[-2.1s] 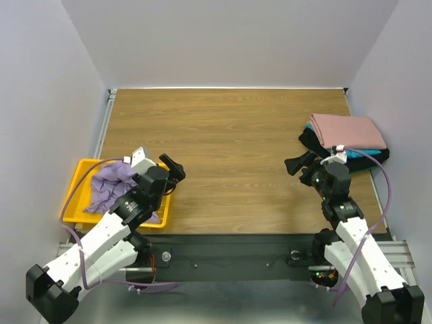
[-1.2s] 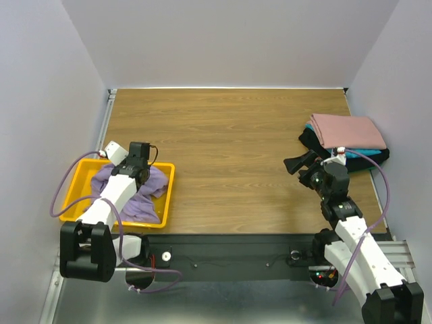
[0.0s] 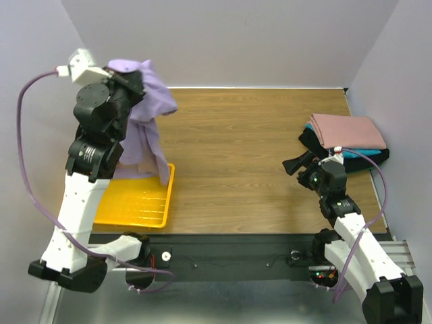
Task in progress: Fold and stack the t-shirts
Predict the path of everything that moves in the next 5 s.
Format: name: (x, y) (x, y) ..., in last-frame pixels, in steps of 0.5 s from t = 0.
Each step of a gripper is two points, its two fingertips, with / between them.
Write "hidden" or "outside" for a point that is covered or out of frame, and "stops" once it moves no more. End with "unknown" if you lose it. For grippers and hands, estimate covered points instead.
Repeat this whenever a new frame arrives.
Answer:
lavender t-shirt: (140, 122) (224, 106) (259, 127) (240, 148) (240, 148) (240, 148) (240, 148) (239, 150) (235, 155) (242, 162) (236, 165)
robot's left gripper: (138, 75)/(138, 75) (239, 49)/(239, 49) (200, 94)/(219, 88) (178, 130)/(199, 121) (182, 163)/(202, 155) (192, 174)/(210, 168) (202, 175)/(214, 171) (214, 170)/(214, 170) (187, 145)/(187, 145) (156, 128)/(156, 128) (166, 132)/(166, 132)
robot's right gripper: (284, 161)/(298, 171) (287, 159)/(301, 168) (296, 162)/(313, 175) (278, 172)/(296, 181) (229, 198)/(250, 195) (246, 189)/(268, 190) (255, 184)/(268, 186) (263, 183)/(264, 183) (291, 142)/(291, 142) (330, 122)/(330, 122) (303, 135)/(303, 135)

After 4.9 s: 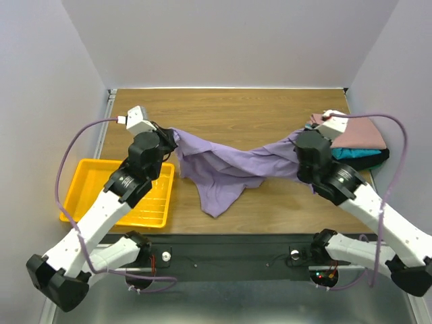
lavender t-shirt: (236, 165) (233, 165) (233, 165) (233, 165) (233, 165) (229, 156) (234, 130) (235, 126) (230, 123) (222, 85) (213, 72)
robot's left gripper: (169, 131)/(169, 131) (170, 134)/(170, 134) (173, 131)/(173, 131) (171, 137)/(171, 137) (171, 138)/(171, 138) (160, 120)/(160, 120) (116, 75)/(116, 75) (88, 64)/(88, 64) (137, 21)/(137, 21) outside (143, 79)/(143, 79)
robot's right gripper: (308, 133)/(308, 133) (297, 138)/(298, 138) (285, 139)/(307, 147) (284, 181)/(302, 188) (292, 187)/(294, 187) (309, 129)/(309, 129) (361, 82)/(361, 82) (393, 68)/(393, 68) (328, 55)/(328, 55) (315, 17)/(315, 17) (288, 85)/(288, 85)

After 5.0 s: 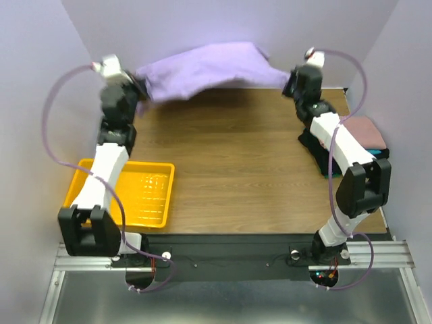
lavender t-shirt: (213, 72) (210, 126) (214, 126) (217, 127) (216, 126) (215, 123) stops
robot's left gripper: (143, 79)/(143, 79) (156, 141)/(156, 141) (155, 146)/(155, 146) (156, 150)/(156, 150) (157, 144)/(157, 144) (164, 116)/(164, 116) (159, 108)/(177, 99) (153, 117)/(172, 108) (169, 130)/(187, 122) (166, 114)/(184, 107) (147, 109)/(164, 99)
robot's right gripper: (288, 85)/(288, 85) (286, 152)/(286, 152) (292, 145)/(292, 145) (298, 144)/(298, 144) (294, 145)/(294, 145) (291, 130)/(291, 130) (290, 122)/(294, 124) (282, 122)/(299, 128) (267, 127)/(285, 133) (269, 131)/(288, 136) (272, 134)/(291, 139)

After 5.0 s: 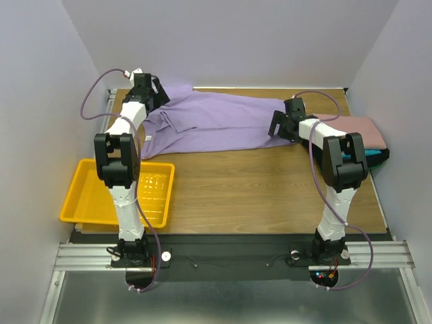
robot's left gripper: (149, 110)/(166, 100) (167, 126)/(185, 118) (162, 129)/(180, 121) (144, 118)/(160, 107) (142, 132)/(159, 120) (144, 149)/(158, 138) (152, 145)/(152, 145) (142, 146)/(142, 146) stops
robot's right gripper: (272, 134)/(291, 139) (273, 134)/(292, 139) (274, 134)/(294, 139) (276, 134)/(295, 139) (275, 133)/(295, 139) (279, 135)/(299, 142) (285, 139)/(304, 148) (283, 141)/(299, 151) (280, 143)/(292, 151) (279, 144)/(287, 149) (282, 142)/(282, 142)

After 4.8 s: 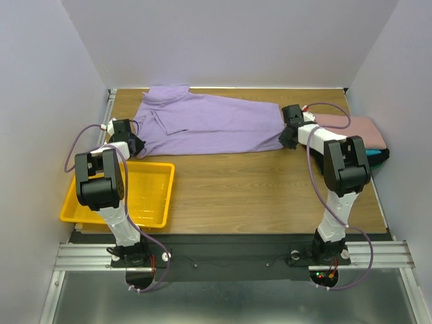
lavender t-shirt: (209, 124) (211, 118) (214, 112) (212, 108) (209, 70) (210, 76) (212, 126) stops
robot's left gripper: (142, 147)/(142, 147) (135, 125)/(135, 125) (106, 82)/(106, 82) (100, 52)/(100, 52) (122, 20)/(122, 20) (119, 48)/(119, 48) (145, 140)/(145, 140) (143, 147)/(143, 147) (135, 137)/(135, 137) (139, 152)/(139, 152) (126, 156)/(140, 140)
robot's right gripper: (282, 143)/(283, 145) (289, 125)/(289, 125) (325, 86)/(325, 86) (334, 65)/(334, 65) (316, 31)/(316, 31) (308, 55)/(308, 55) (291, 138)/(291, 138) (291, 143)/(291, 143) (295, 135)/(295, 135) (292, 153)/(293, 154) (285, 143)/(303, 152)

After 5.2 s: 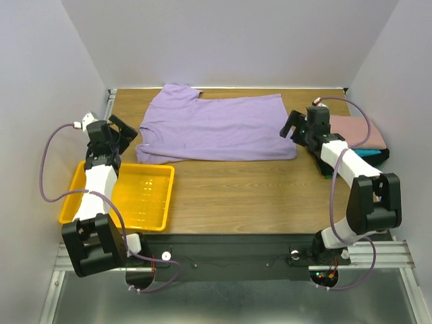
robot's left gripper: (119, 146)/(134, 130) (153, 134)/(170, 123) (162, 131)/(178, 121) (163, 127)/(179, 117) (165, 121)/(181, 112) (165, 126)/(184, 121) (168, 132)/(185, 129) (170, 134)/(178, 133) (176, 133)/(176, 133) (178, 126)/(178, 126) (179, 118)/(179, 118)
robot's right gripper: (281, 132)/(300, 140) (265, 130)/(283, 136) (263, 131)/(281, 136) (266, 131)/(285, 135) (265, 132)/(284, 135) (267, 127)/(286, 131) (269, 130)/(289, 133) (269, 130)/(289, 133) (270, 131)/(289, 134) (268, 136)/(287, 139) (269, 126)/(288, 130)

